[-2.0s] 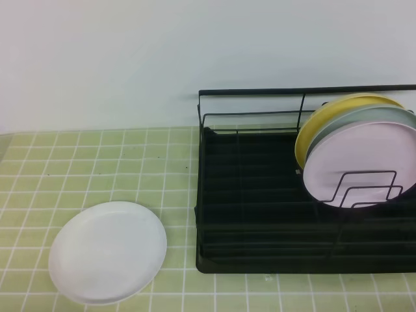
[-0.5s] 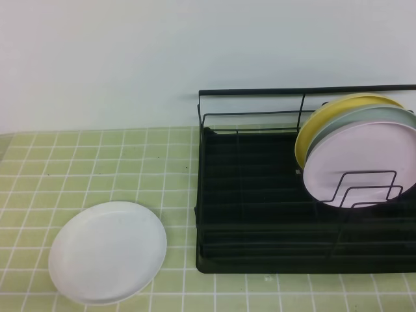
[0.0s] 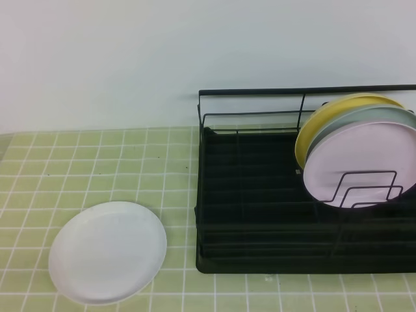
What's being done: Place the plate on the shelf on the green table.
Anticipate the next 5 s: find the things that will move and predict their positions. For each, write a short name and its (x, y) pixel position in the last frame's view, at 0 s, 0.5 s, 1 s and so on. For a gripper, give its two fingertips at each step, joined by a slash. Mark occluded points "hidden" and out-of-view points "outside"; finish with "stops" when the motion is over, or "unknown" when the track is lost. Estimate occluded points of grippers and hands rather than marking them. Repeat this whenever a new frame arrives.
left gripper: outside outside outside outside outside outside outside (59, 216)/(49, 234) (72, 224)/(62, 244) (82, 228)/(70, 250) (80, 227)/(69, 242)

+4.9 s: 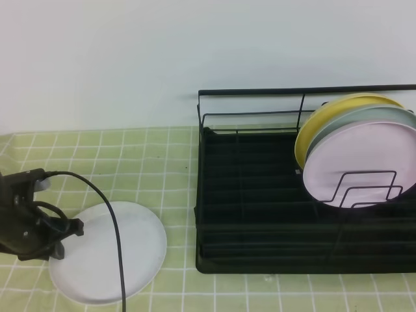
white plate: (108, 253) (96, 235) (86, 144) (117, 28) (156, 31) (186, 33) (190, 56) (280, 79) (346, 79) (364, 80) (357, 88)
left gripper: (83, 228)/(70, 244) (66, 210)/(58, 220) (32, 131)/(28, 138) (7, 26)/(4, 33) (31, 21)/(27, 29) (60, 16)/(56, 24) (93, 21)/(89, 28) (184, 12)/(181, 19) (241, 1)/(238, 2) (259, 1)/(255, 4) (312, 24)/(260, 1)

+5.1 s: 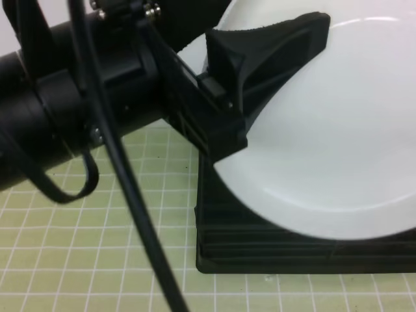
white plate: (354, 90) (398, 45) (408, 61) (396, 143) (396, 141) (394, 137) (392, 132) (381, 147) (371, 163) (370, 177) (368, 178)
left gripper: (325, 30)/(260, 0) (250, 0)/(169, 0) (110, 0)/(42, 0) outside outside outside outside outside outside outside outside
right gripper: outside outside outside outside outside outside outside outside (396, 135)/(398, 122) (397, 138)/(400, 118) (392, 131)/(399, 107)

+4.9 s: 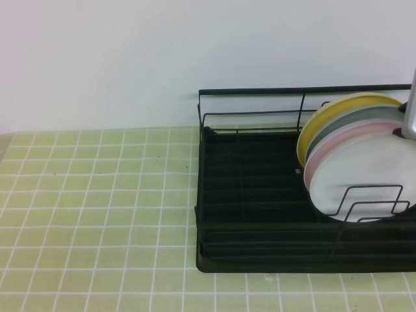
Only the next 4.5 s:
right gripper: (393, 133)/(399, 109) (389, 125)/(396, 101) outside outside outside outside outside outside outside outside

